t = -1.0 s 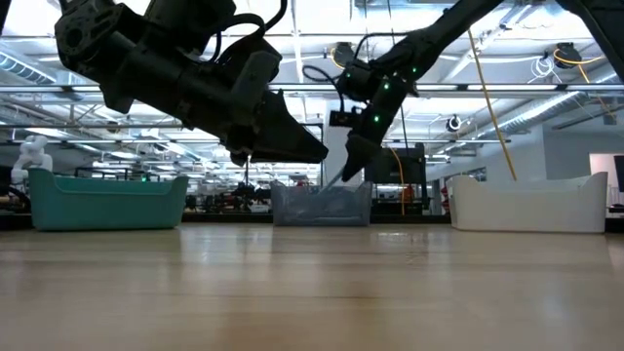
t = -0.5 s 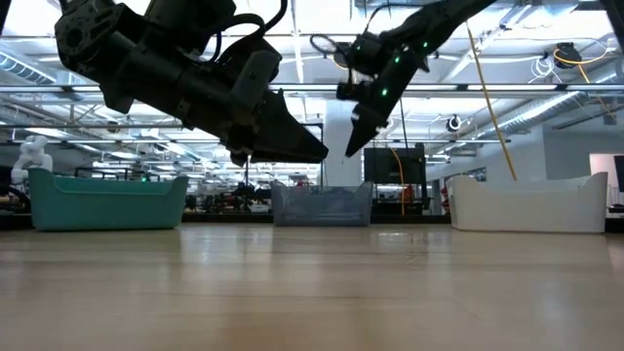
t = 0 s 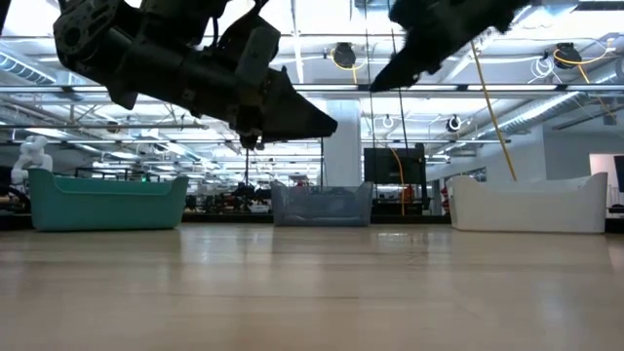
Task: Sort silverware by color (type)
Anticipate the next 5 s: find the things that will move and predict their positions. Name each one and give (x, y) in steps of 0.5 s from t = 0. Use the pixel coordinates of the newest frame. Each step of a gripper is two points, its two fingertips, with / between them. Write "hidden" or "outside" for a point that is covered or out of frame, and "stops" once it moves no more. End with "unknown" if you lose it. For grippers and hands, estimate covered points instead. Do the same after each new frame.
robot's left gripper: (333, 132)/(336, 128) (335, 128)/(335, 128) (288, 152)/(288, 151) (260, 168)/(260, 168) (210, 127)/(210, 127) (199, 127)/(199, 127) (186, 125)/(186, 125) (172, 106)/(172, 105) (152, 82)/(151, 82) (157, 95)/(157, 95) (158, 101)/(158, 101)
robot's right gripper: (372, 86)/(367, 94) (430, 80)/(428, 80) (448, 120)/(448, 120) (462, 142)/(462, 142) (474, 146)/(474, 146) (486, 138)/(486, 138) (494, 116)/(494, 116) (496, 101)/(496, 101) stops

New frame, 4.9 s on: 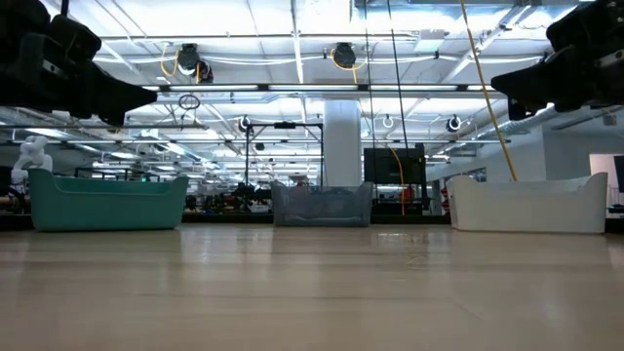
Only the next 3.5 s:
robot's right gripper: (496, 100)/(496, 100) (498, 99)/(498, 99) (499, 85)/(499, 85) (499, 79)/(498, 80) stops

